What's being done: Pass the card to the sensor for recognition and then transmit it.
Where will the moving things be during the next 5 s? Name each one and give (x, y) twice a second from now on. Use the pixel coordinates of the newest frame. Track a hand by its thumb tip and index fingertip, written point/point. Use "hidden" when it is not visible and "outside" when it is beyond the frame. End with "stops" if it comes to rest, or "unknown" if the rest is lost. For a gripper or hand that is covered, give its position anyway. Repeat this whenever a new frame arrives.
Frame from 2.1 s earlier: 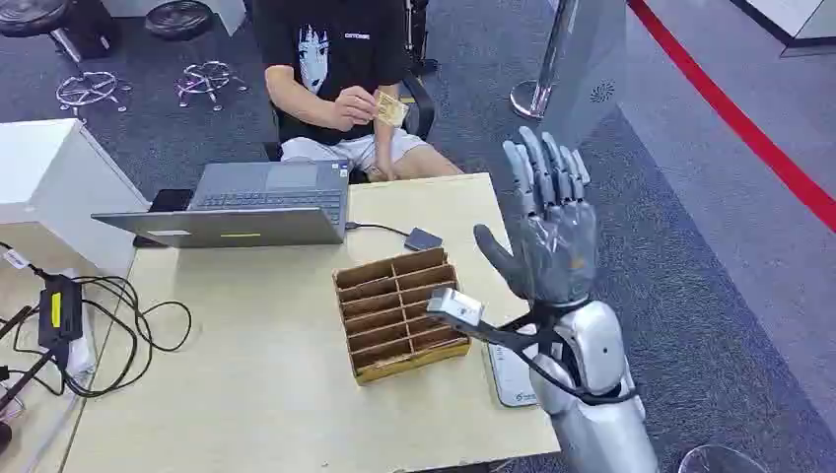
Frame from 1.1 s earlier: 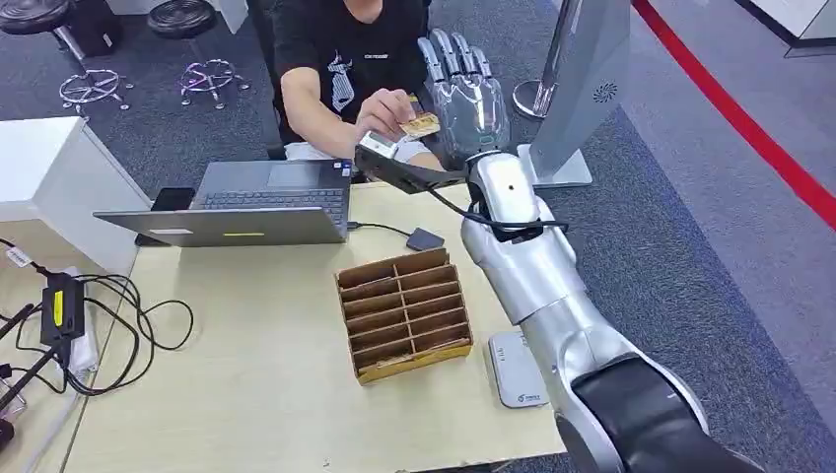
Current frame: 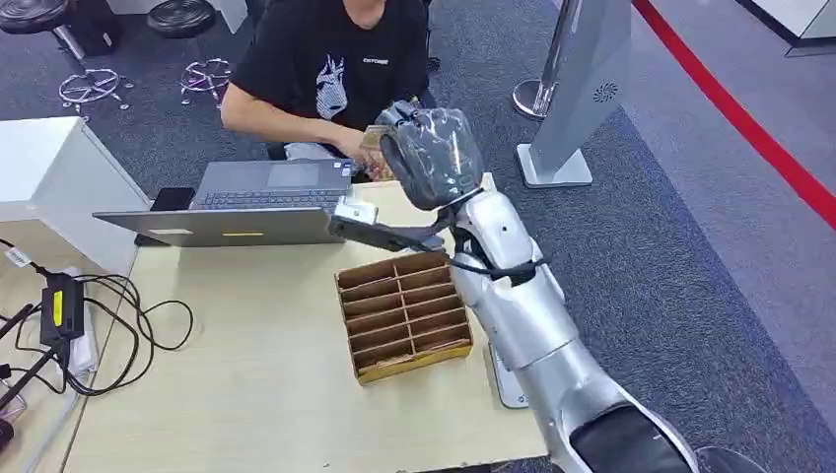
tan printed card: (378, 137) (465, 258) (530, 320) (543, 332) (539, 342) (531, 326) (512, 236) (419, 107) (393, 103) (393, 136) hidden
tan printed card: hidden (396, 123) (423, 238) hidden hidden hidden hidden hidden hidden hidden hidden
five-fingered robot hand: (385, 137)/(383, 120) (483, 254)/(479, 242) (543, 317)/(540, 303) (553, 327)/(552, 311) (549, 332)/(541, 319) (540, 320)/(536, 307) (522, 237)/(526, 221) (428, 110)/(428, 89) (396, 115)/(395, 91) (375, 175)/(389, 78) (416, 259)/(423, 166)
human hand on the left: (378, 159)/(385, 171) (386, 127)/(401, 125) (419, 239)/(438, 243) (430, 268)/(450, 281) (430, 225)/(443, 235) (421, 55)/(432, 40) outside (345, 86)/(364, 67) (380, 111)/(387, 120) (385, 131)/(388, 137) (374, 154)/(379, 163)

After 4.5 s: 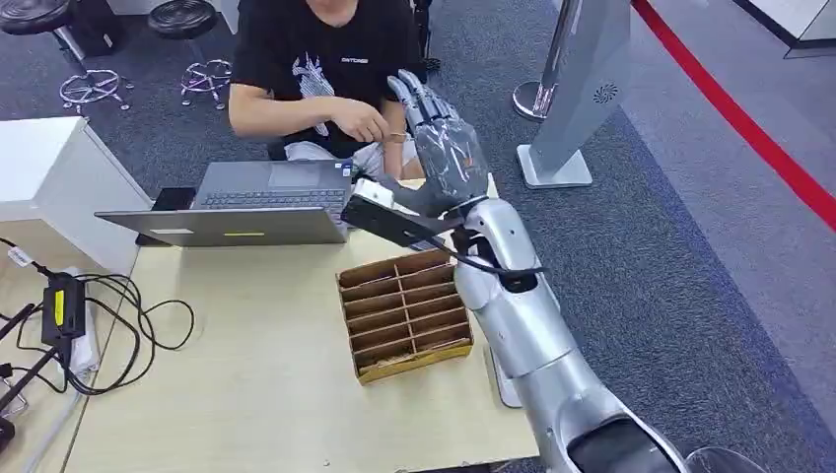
five-fingered robot hand: (375, 175)/(389, 78) (416, 259)/(423, 166) (449, 329)/(448, 242) (452, 349)/(439, 270) (450, 365)/(427, 294) (441, 375)/(411, 310) (436, 369)/(405, 305) (438, 365)/(407, 303) (442, 354)/(420, 309) (442, 342)/(433, 315) (442, 335)/(428, 292)
human hand on the left: (385, 131)/(388, 137) (374, 154)/(379, 163) (366, 173)/(372, 183) (368, 173)/(376, 182) stops

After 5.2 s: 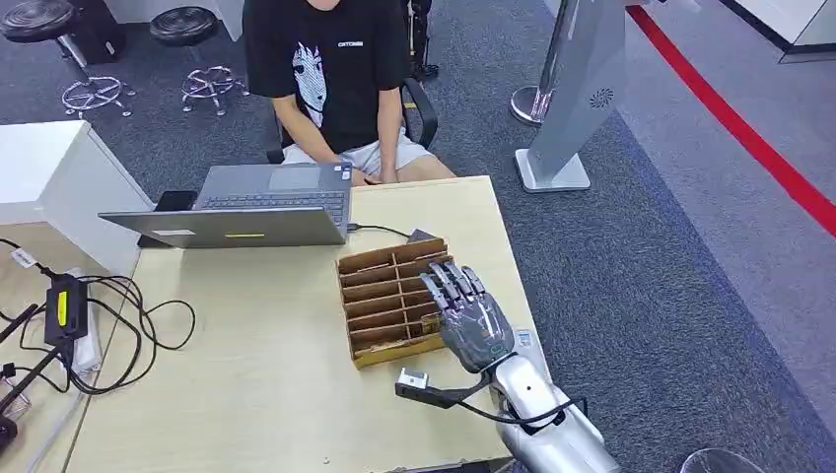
gold printed card: (439, 328) (439, 328) (442, 329) (447, 325) (456, 273) (441, 201) (408, 138) hidden hidden hidden hidden
five-fingered robot hand: (443, 333)/(422, 274) (443, 332)/(421, 270) (448, 334)/(436, 300) (454, 330)/(446, 308) (466, 272)/(457, 248) (451, 198)/(441, 170) (415, 135)/(404, 104) (404, 132)/(392, 82) (488, 158)/(478, 78) (590, 246)/(615, 188) (690, 350)/(758, 327)
human hand on the left: (370, 176)/(379, 184) (370, 176)/(379, 184) (359, 180)/(368, 187) (356, 182)/(364, 188) (368, 162)/(377, 172) (380, 139)/(389, 153) (389, 122)/(395, 138) (401, 124)/(404, 143) (377, 162)/(383, 174) (375, 173)/(383, 182) (381, 174)/(390, 183)

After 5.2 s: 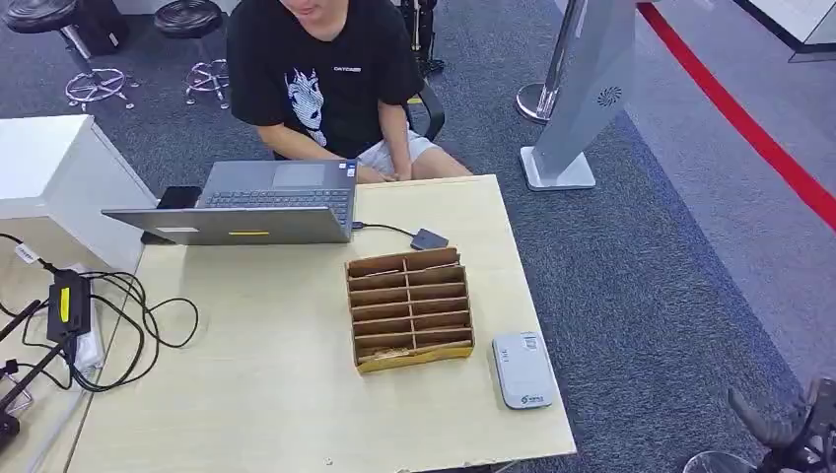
gold printed card: hidden hidden hidden hidden (432, 236) (445, 345) stops
five-fingered robot hand: (730, 392)/(815, 383) (681, 431)/(763, 466) (620, 451)/(699, 471) (601, 460)/(680, 471) (581, 463)/(660, 471) (568, 467)/(647, 471) (571, 470)/(650, 471) (591, 466)/(668, 471) outside outside outside
human hand on the left: (383, 175)/(393, 183) (379, 175)/(388, 184) (379, 175)/(388, 184) (391, 169)/(403, 170) (423, 229)/(439, 226) (444, 336)/(463, 344) (449, 340)/(466, 347) (421, 340)/(432, 350) (439, 328)/(455, 341) (502, 307)/(534, 325) (518, 289)/(554, 307)

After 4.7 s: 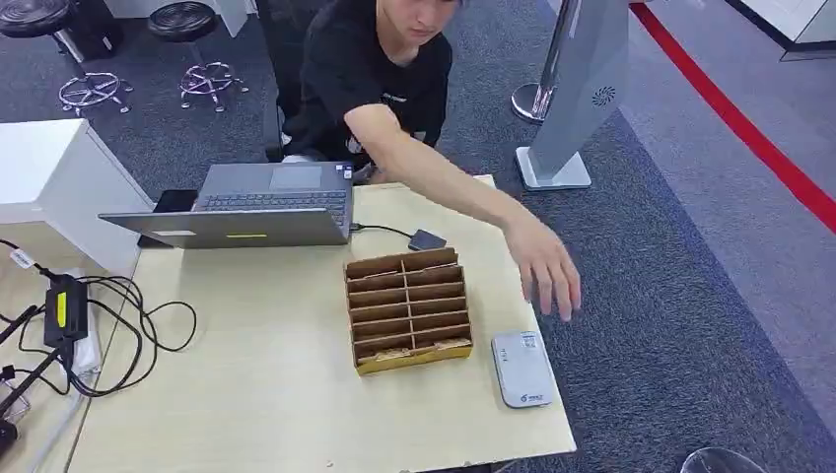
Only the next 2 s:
light grey card reader: (520, 368) (520, 381) (520, 393) stops
human hand on the left: (528, 299)/(566, 319) (511, 282)/(546, 300) (494, 264)/(525, 281) (453, 224)/(480, 233) (473, 298)/(494, 310)

